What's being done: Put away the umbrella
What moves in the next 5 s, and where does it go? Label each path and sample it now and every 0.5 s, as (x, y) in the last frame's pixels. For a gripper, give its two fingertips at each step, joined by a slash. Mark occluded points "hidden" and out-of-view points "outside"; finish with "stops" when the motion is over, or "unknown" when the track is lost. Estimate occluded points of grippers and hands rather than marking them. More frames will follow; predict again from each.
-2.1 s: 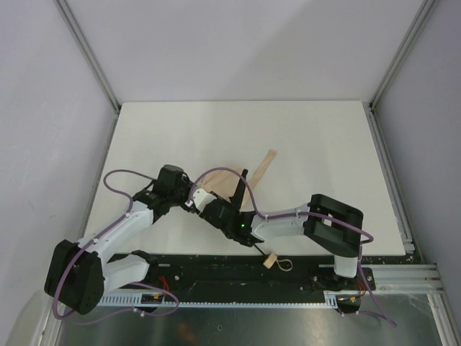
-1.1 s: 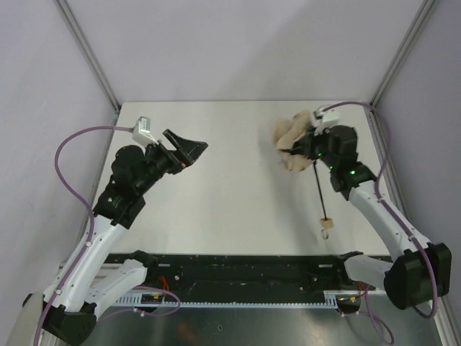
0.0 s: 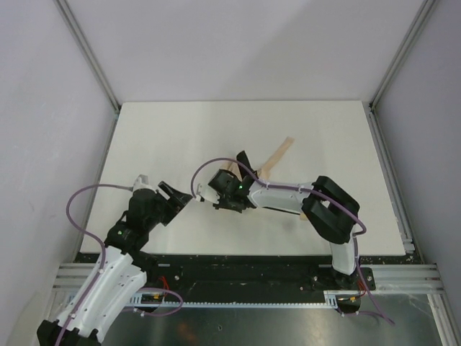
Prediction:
beige folding umbrella: (246, 189) (234, 193) (229, 192) (229, 192) (229, 195) (229, 197) (229, 200) (229, 196) (228, 194) (227, 198) (226, 201)
robot's left gripper: (178, 208)/(190, 196) (192, 213)/(201, 193) (201, 216)/(208, 194) (197, 210)/(203, 192) (198, 209)/(204, 188) (205, 201)/(207, 194) (204, 205)/(206, 200) (203, 208)/(205, 203) (203, 206)/(206, 201) (192, 205)/(206, 188) (194, 210)/(206, 192)
robot's right gripper: (234, 205)/(235, 201) (217, 209)/(218, 205) (214, 212)/(215, 209) (213, 212)/(214, 209) (213, 212)/(214, 209) (212, 212)/(213, 209) (211, 218)/(221, 200) (208, 227)/(215, 204) (210, 209)/(212, 206) (208, 211)/(211, 207) (205, 211)/(207, 209)

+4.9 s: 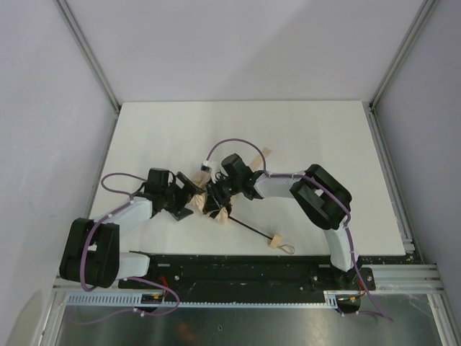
beige folding umbrella: (226, 200) (227, 202) (228, 205) (228, 205) (227, 201) (229, 193) (230, 186) (230, 187) (230, 188) stops
robot's left gripper: (192, 211)/(205, 192) (202, 209)/(212, 194) (205, 207)/(210, 199) (206, 208)/(210, 201) (205, 207)/(209, 200) (201, 199)/(206, 189) (187, 193)/(197, 174) (197, 200)/(208, 181) (202, 198)/(211, 181) (208, 187)/(210, 184) (209, 187)/(211, 183)
robot's right gripper: (205, 211)/(207, 209) (207, 210)/(208, 210) (207, 211)/(210, 210) (206, 204)/(219, 192) (206, 217)/(215, 203) (209, 201)/(211, 196) (210, 194)/(213, 190) (208, 200)/(210, 198) (209, 198)/(211, 197) (211, 196)/(214, 195) (208, 192)/(223, 182)

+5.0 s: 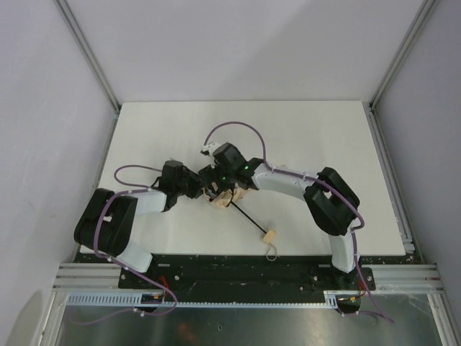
robot's left gripper: (209, 187)/(211, 183) (207, 187)/(210, 183) (198, 189)/(204, 178) (186, 189)/(196, 171) (197, 193)/(209, 175) (202, 191)/(209, 179) (204, 188)/(208, 181) (202, 188)/(207, 180) (200, 186)/(204, 179) (186, 170)/(195, 153) (202, 195)/(211, 175)
robot's right gripper: (206, 193)/(222, 182) (209, 193)/(219, 185) (212, 182)/(212, 182) (214, 180)/(214, 180) (211, 184)/(211, 184) (210, 185)/(210, 185) (207, 193)/(222, 183) (200, 195)/(214, 185) (208, 187)/(209, 186) (218, 183)/(218, 183) (216, 187)/(216, 187)

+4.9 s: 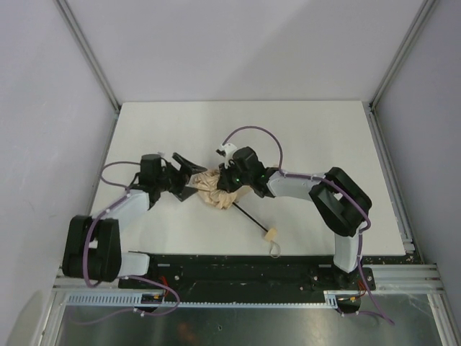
beige folding umbrella: (225, 192) (225, 196) (225, 197) (228, 196) (229, 197) (231, 175) (231, 166) (230, 169) (229, 170) (231, 174) (233, 182)
robot's left gripper: (198, 189)/(206, 170) (202, 201)/(212, 180) (201, 201)/(212, 181) (210, 191)/(212, 187) (212, 191)/(214, 187) (216, 164)/(217, 162) (216, 155)/(216, 155) (215, 161)/(214, 160) (215, 160)/(214, 159) (217, 162)/(215, 161) (221, 170)/(220, 169)
robot's right gripper: (217, 186)/(217, 186) (215, 190)/(215, 190) (213, 192)/(213, 192) (211, 196)/(212, 194) (211, 198)/(227, 188) (260, 174)/(277, 180) (256, 178)/(263, 192) (243, 173)/(241, 190) (258, 172)/(251, 188) (254, 164)/(249, 182) (253, 168)/(253, 169)

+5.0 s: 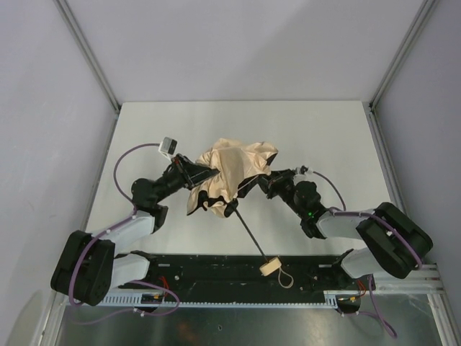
beige folding umbrella: (233, 182) (238, 191) (241, 195) (241, 170) (242, 164) (243, 160) (242, 159) (242, 170) (244, 195) (241, 200) (240, 187)
robot's left gripper: (221, 170)/(219, 169) (225, 179)/(225, 178) (230, 182)/(230, 180) (229, 157)/(227, 154) (228, 153)/(225, 150) (227, 147)/(225, 144) (225, 147)/(223, 144) (226, 160)/(223, 157) (232, 190)/(232, 186) (225, 198)/(226, 195) (224, 187)/(225, 184)
robot's right gripper: (252, 169)/(252, 169) (268, 146)/(268, 146) (272, 163)/(281, 169) (257, 184)/(262, 204) (296, 158)/(294, 179) (264, 180)/(264, 202) (248, 174)/(245, 196) (256, 166)/(256, 166) (255, 152)/(255, 152) (254, 149)/(254, 149) (249, 141)/(249, 141)

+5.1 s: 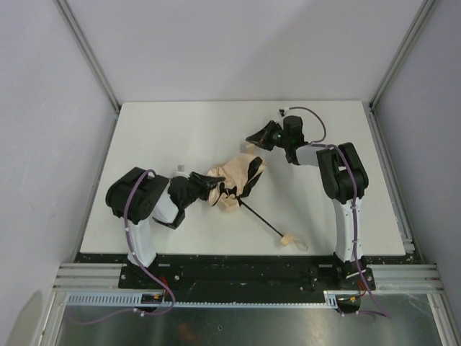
beige folding umbrella: (239, 185) (238, 177) (235, 190) (235, 190) (236, 190) (236, 187) (234, 182) (228, 182) (223, 182) stops
robot's left gripper: (224, 182)/(224, 178) (222, 177)/(222, 173) (218, 188)/(219, 184) (218, 188)/(219, 184) (219, 188)/(220, 184) (218, 188)/(220, 184) (209, 189)/(217, 175) (194, 189)/(202, 171) (195, 199)/(203, 181) (195, 194)/(201, 174) (198, 188)/(204, 169)
robot's right gripper: (247, 139)/(247, 139) (250, 142)/(250, 142) (252, 139)/(266, 144) (224, 179)/(242, 162) (213, 208)/(224, 186) (222, 191)/(223, 190) (218, 190)/(219, 188) (212, 188)/(213, 187) stops

